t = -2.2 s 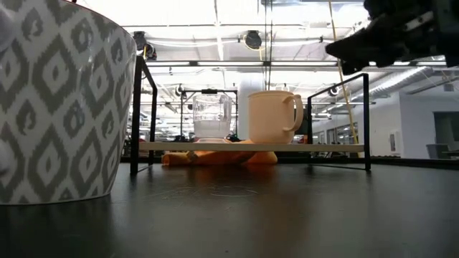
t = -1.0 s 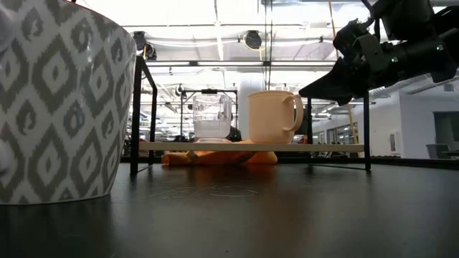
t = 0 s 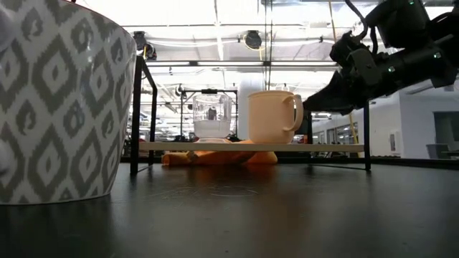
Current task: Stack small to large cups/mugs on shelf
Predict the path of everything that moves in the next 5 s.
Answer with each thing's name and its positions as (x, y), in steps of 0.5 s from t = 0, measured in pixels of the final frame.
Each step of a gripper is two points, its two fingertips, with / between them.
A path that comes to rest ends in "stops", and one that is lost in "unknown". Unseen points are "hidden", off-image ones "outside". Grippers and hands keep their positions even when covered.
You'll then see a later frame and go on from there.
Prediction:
right gripper: (301, 104)/(302, 107) (299, 105)/(300, 108) (297, 102)/(298, 105) (295, 101)/(295, 104) (293, 99)/(294, 102) (299, 91)/(300, 94) (309, 79)/(310, 83) (324, 61)/(325, 64) (339, 45)/(340, 49) (351, 33)/(352, 37) (359, 26)/(359, 31)

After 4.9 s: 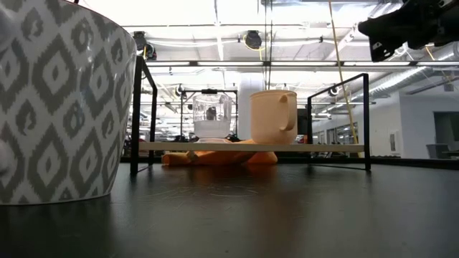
left gripper: outside outside outside outside outside (75, 14)/(86, 27) (90, 6)/(110, 17) (90, 1)/(121, 18) (86, 14)/(124, 32) (81, 34)/(125, 52) (75, 60)/(124, 74)
right gripper: (359, 25)/(359, 30) (359, 32)/(359, 37) (359, 36)/(359, 41) (361, 38)/(361, 43) (367, 37)/(367, 41) (374, 35)/(374, 39) (375, 34)/(375, 38) (375, 36)/(374, 40) (375, 38)/(375, 42) stops

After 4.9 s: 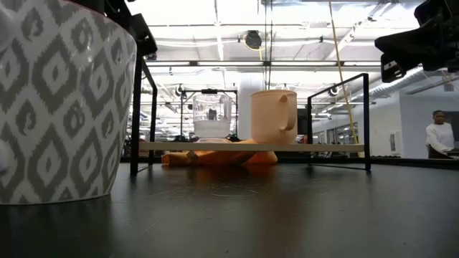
grey and white patterned mug: (54, 102) (54, 102) (54, 101) (53, 95) (68, 80) (108, 61) (192, 23) (242, 9) (274, 0) (275, 0) (280, 0)
left gripper: (75, 57)/(125, 72) (72, 72)/(122, 82) (85, 83)/(115, 89) (97, 90)/(110, 92) (115, 78)/(123, 81) (145, 57)/(151, 62) (202, 20)/(207, 25) (239, 8)/(242, 9) (265, 0)/(266, 0) (266, 0)/(267, 0) (271, 0)/(272, 0)

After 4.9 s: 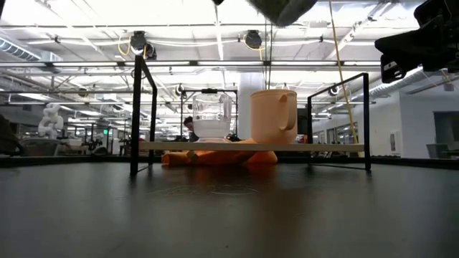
grey and white patterned mug: (271, 0) (317, 0) (324, 13) (317, 42) (300, 87) (290, 113) (296, 120) (315, 118) (285, 119) (273, 120) (270, 120)
left gripper: (263, 0)/(264, 0) (305, 0)/(303, 0) (312, 16)/(310, 19) (307, 43)/(305, 48) (293, 83)/(291, 87) (285, 106)/(283, 109) (290, 111)/(288, 114) (306, 110)/(303, 113) (279, 110)/(277, 113) (268, 110)/(267, 113) (272, 93)/(269, 100)
right gripper: (375, 42)/(375, 46) (374, 44)/(374, 49) (374, 45)/(374, 49) (374, 45)/(374, 49) (374, 46)/(374, 50) (374, 49)/(374, 53) (373, 52)/(373, 57) stops

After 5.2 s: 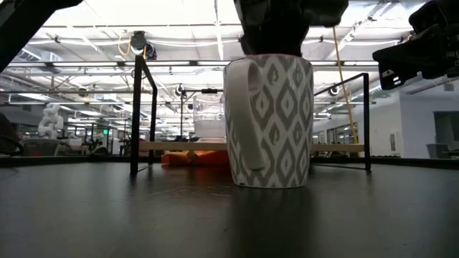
left gripper: (274, 86)/(270, 95) (282, 53)/(277, 56) (246, 21)/(245, 23) outside (164, 16)/(163, 18) (137, 29)/(136, 32) (120, 37)/(118, 41) (120, 40)/(118, 44) (119, 52)/(118, 56) (118, 58)/(118, 61) (118, 58)/(118, 62)
right gripper: (373, 54)/(373, 58) (373, 54)/(373, 58) (373, 54)/(373, 59) (375, 56)/(375, 60) (375, 50)/(375, 54) (376, 38)/(376, 43) (375, 40)/(375, 44) (375, 39)/(375, 43) (375, 38)/(375, 42) (375, 41)/(375, 45) (375, 37)/(375, 42)

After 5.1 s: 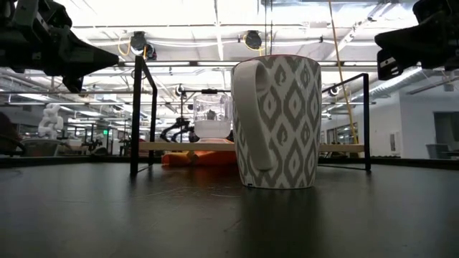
left gripper: (118, 58)/(118, 62) (118, 58)/(118, 62) (118, 58)/(118, 62) (118, 58)/(118, 62) (111, 49)/(110, 53) (101, 36)/(101, 41) (98, 32)/(98, 37) (98, 44)/(98, 49) (98, 45)/(98, 50) (98, 50)/(97, 55) (98, 52)/(97, 57)
right gripper: (375, 37)/(375, 41) (375, 35)/(375, 40) (375, 35)/(375, 39) (375, 34)/(375, 39) (355, 22)/(357, 26) (327, 7)/(333, 9) (305, 0)/(305, 16) (283, 0)/(290, 9) (270, 13)/(272, 42) (279, 34)/(280, 65) (285, 57)/(285, 83)

